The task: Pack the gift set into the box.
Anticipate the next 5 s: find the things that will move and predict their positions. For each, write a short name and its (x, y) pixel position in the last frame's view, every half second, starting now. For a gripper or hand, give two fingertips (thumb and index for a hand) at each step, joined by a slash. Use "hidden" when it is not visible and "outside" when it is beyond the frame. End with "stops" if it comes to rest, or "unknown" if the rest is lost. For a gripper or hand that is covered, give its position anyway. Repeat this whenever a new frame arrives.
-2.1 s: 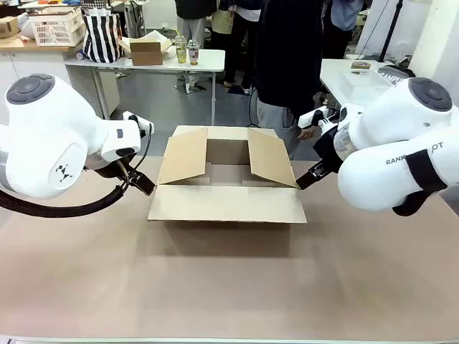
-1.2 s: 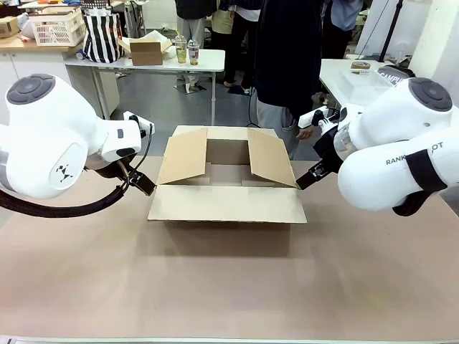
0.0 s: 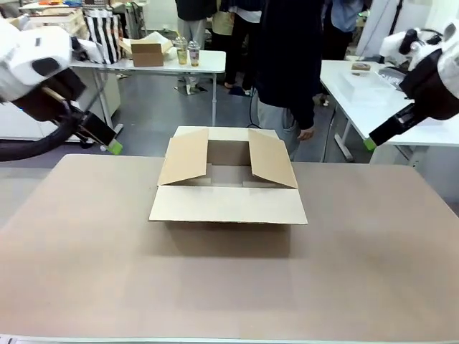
small white box: (422, 115) (422, 115) (422, 115) (422, 115) (422, 115) (415, 100) (400, 62) (385, 63) (369, 73) (354, 83) (351, 87)
hand on the left: (303, 135)/(298, 140) (302, 134)/(298, 139) (300, 132)/(296, 136) (327, 107)/(322, 114) (393, 90)/(393, 97) (417, 96)/(426, 99) (398, 58)/(401, 67) (385, 57)/(386, 66) (373, 65)/(373, 74) (362, 73)/(359, 82) (358, 75)/(356, 83)
robot's left gripper: (116, 149)/(88, 136) (106, 123)/(88, 122) (67, 83)/(86, 107) (73, 89)/(91, 116) (70, 87)/(88, 114) (148, 89)/(136, 110) (207, 125)/(180, 127) (242, 141)/(214, 141) (225, 143)/(193, 142) (215, 159)/(182, 159) (222, 156)/(189, 153)
robot's right gripper: (399, 125)/(367, 142) (402, 143)/(378, 136) (391, 126)/(398, 84) (389, 131)/(394, 90) (393, 132)/(398, 91) stops

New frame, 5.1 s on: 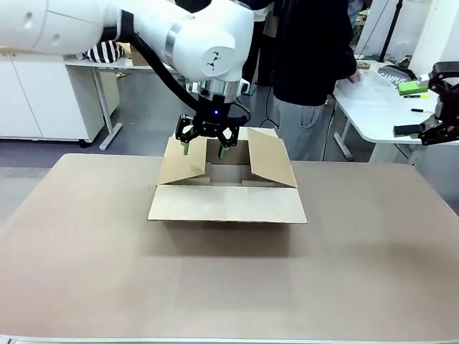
gray zippered pouch: (395, 76) (395, 73) (395, 58) (382, 64) (369, 77) (366, 82) (366, 82) (366, 82) hidden hidden hidden
hand on the left: (358, 75)/(356, 83) (376, 66)/(377, 72) (370, 66)/(371, 72) (382, 68)/(383, 76) (391, 72)/(392, 81) (384, 79)/(389, 85) (387, 77)/(388, 85) (389, 77)/(388, 85) outside (412, 110)/(415, 113) (398, 97)/(399, 102)
robot's left gripper: (221, 158)/(188, 154) (207, 167)/(177, 157) (201, 155)/(169, 144) (181, 148)/(148, 139) (171, 144)/(135, 140) (151, 144)/(115, 147) (141, 149)/(108, 160) (144, 152)/(114, 166) stops
robot's right gripper: (393, 132)/(397, 92) (393, 132)/(397, 92) (394, 132)/(398, 92) (394, 132)/(398, 92) (394, 132)/(398, 92) (394, 132)/(398, 92) (394, 132)/(398, 92) (394, 132)/(398, 92) (374, 128)/(371, 91) (297, 120)/(273, 103) (284, 133)/(254, 135)

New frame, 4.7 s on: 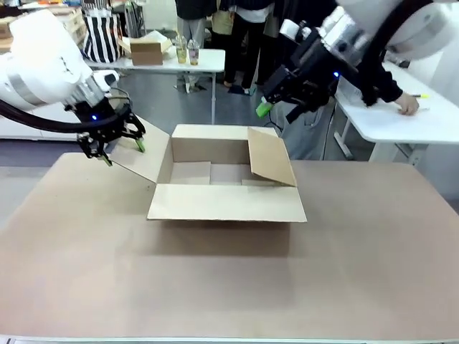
hand on the left: (412, 110)/(415, 113) (389, 89)/(387, 94) (376, 77)/(371, 83) outside (407, 92)/(414, 97) outside outside outside outside (290, 127)/(285, 134) (297, 126)/(292, 132)
robot's right gripper: (288, 124)/(260, 117) (283, 133)/(253, 135) (298, 144)/(263, 147) (263, 149)/(230, 151) (271, 153)/(241, 159) (289, 144)/(259, 152) (314, 134)/(282, 143) (341, 137)/(308, 145) (348, 161)/(313, 164) (347, 166)/(312, 168) (346, 166)/(312, 168)

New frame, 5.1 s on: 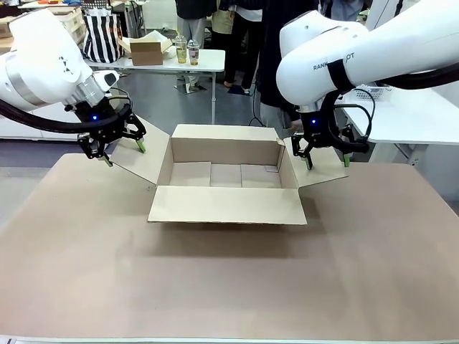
white plastic basket: (366, 85) (366, 85) (364, 85) hidden hidden hidden (268, 96) (251, 127) (234, 157) (227, 170) (227, 170)
gray zippered pouch: hidden hidden hidden hidden hidden hidden (266, 90) (245, 123) (225, 156) (217, 170) (217, 171)
yellow and black highlighter: hidden hidden hidden hidden hidden hidden (279, 103) (263, 138) (246, 172) (240, 187) (240, 188)
hand on the left: (298, 125)/(293, 132) (374, 92)/(379, 95) (372, 89)/(376, 95) outside outside outside (234, 83)/(232, 92) (211, 114)/(205, 125) (188, 146)/(179, 157) outside outside

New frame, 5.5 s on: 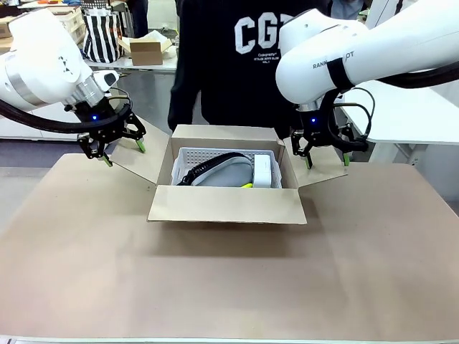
hand on the right: outside outside outside outside outside outside outside outside outside (310, 137)/(317, 148) (290, 131)/(302, 143)
robot's left gripper: (144, 152)/(113, 165) (144, 152)/(113, 165) (144, 152)/(113, 165) (144, 152)/(113, 165) (137, 124)/(108, 143) (57, 68)/(46, 110) (63, 105)/(56, 143) (55, 98)/(49, 138) stops
robot's right gripper: (346, 165)/(312, 167) (346, 165)/(312, 167) (346, 165)/(312, 167) (346, 165)/(312, 167) (341, 138)/(305, 131) (410, 128)/(386, 96) (438, 147)/(451, 100) (437, 145)/(445, 99) stops

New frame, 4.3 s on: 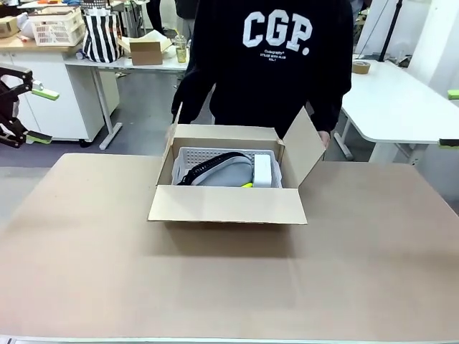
brown cardboard box: (227, 176) (227, 176) (227, 176) (227, 176) (227, 177) (227, 178) (227, 178) (227, 178) (227, 178) (230, 187) (232, 193)
hand on the left: (174, 130)/(167, 142) (176, 138)/(165, 149) (176, 142)/(164, 153) (176, 142)/(164, 152) (179, 137)/(166, 148) (184, 143)/(159, 155) (194, 151)/(170, 164) (205, 156)/(195, 168) (217, 161)/(221, 173) (214, 154)/(206, 166) (212, 143)/(195, 154)
hand on the right: (318, 140)/(323, 150) (298, 133)/(308, 145) (282, 135)/(295, 145) (273, 145)/(285, 150) (274, 140)/(283, 147) (251, 142)/(260, 148) (235, 147)/(245, 151) (235, 147)/(245, 151) (235, 148)/(245, 151) (252, 165)/(266, 172) (262, 165)/(276, 175)

